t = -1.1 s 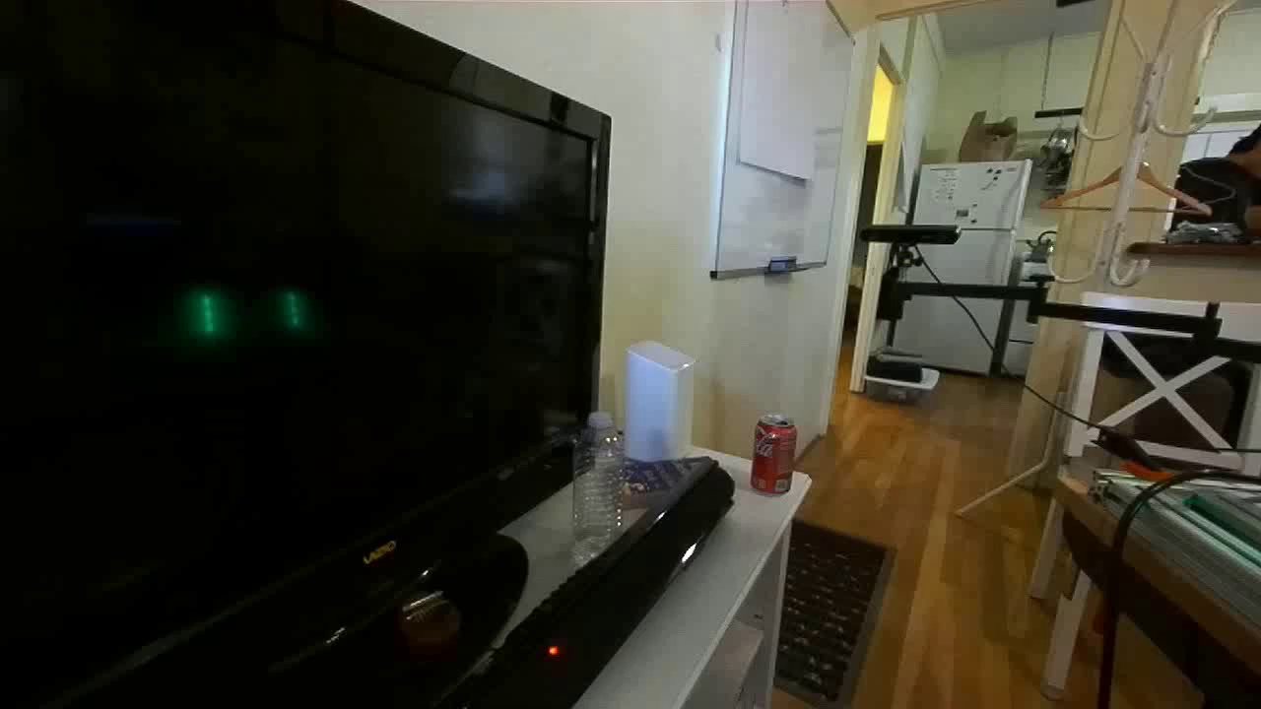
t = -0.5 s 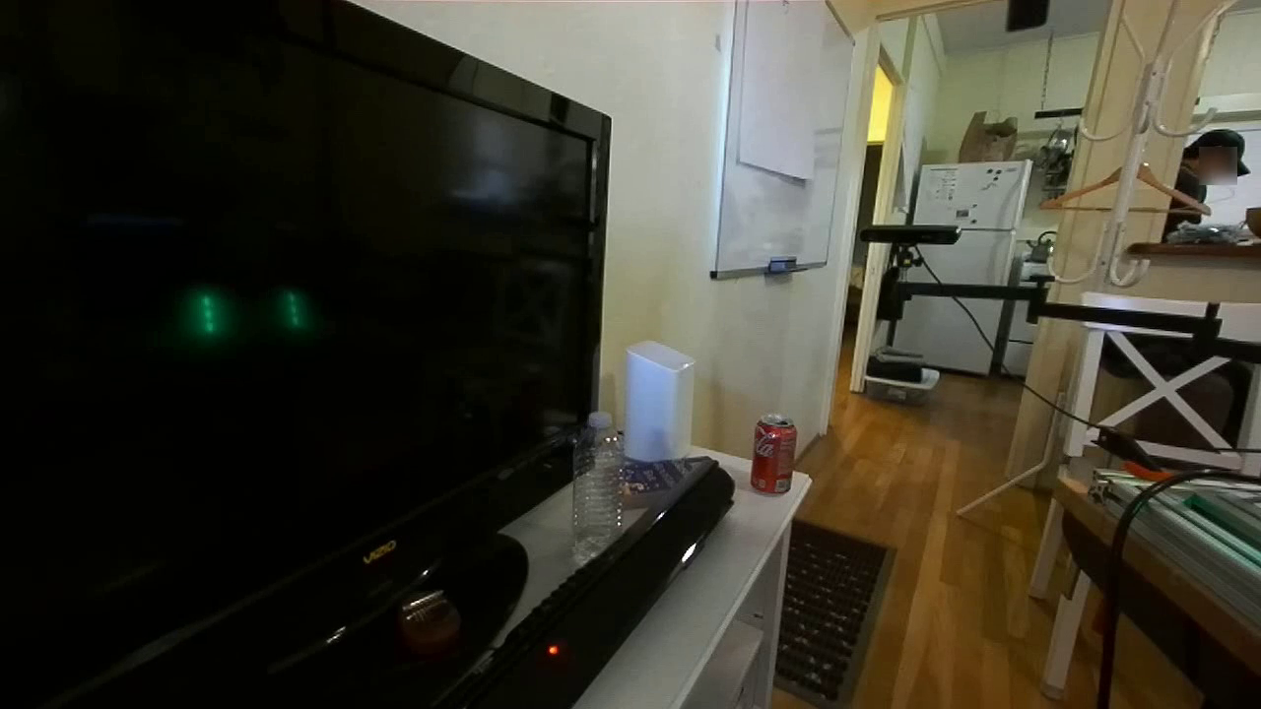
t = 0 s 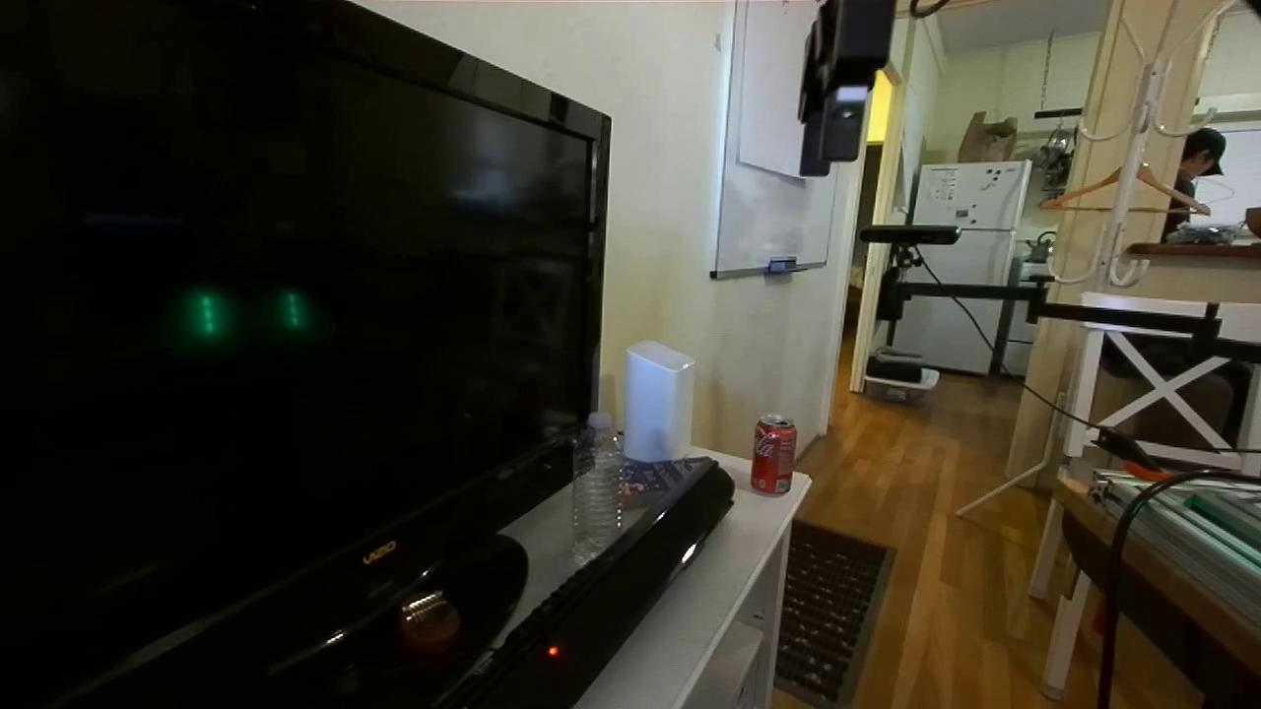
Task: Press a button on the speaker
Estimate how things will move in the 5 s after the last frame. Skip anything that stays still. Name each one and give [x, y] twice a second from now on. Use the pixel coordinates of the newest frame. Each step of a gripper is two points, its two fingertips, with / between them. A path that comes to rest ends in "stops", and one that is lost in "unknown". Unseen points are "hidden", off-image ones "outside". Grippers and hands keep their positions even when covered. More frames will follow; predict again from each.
gripper: [815, 169]/[836, 155] [691, 275]/[683, 275] [606, 384]/[606, 385] [599, 400]/[599, 400] [572, 469]/[572, 469] [549, 532]/[549, 533] [534, 566]/[534, 566] [531, 584]/[531, 585] [526, 597]/[525, 597] stops

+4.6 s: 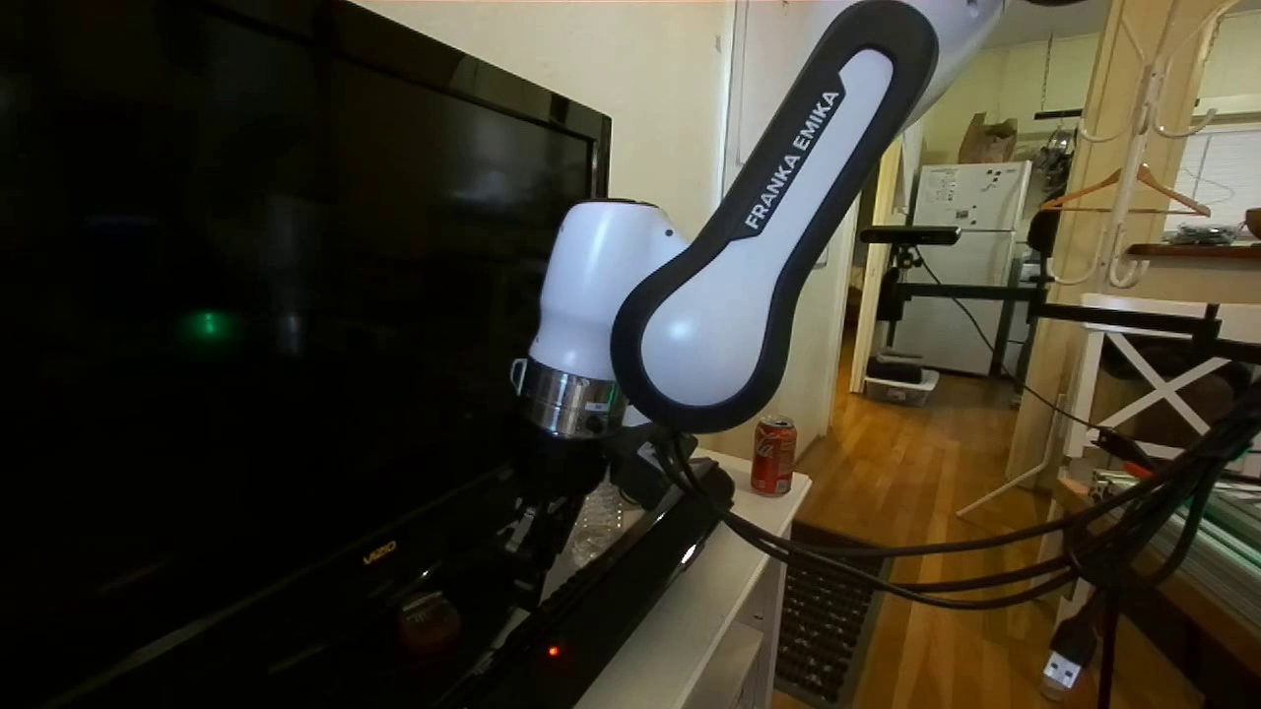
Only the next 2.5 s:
gripper: [525, 603]/[525, 603] [526, 605]/[526, 605] [513, 594]/[513, 594] [500, 575]/[500, 576] [504, 573]/[503, 573] [535, 568]/[522, 581]

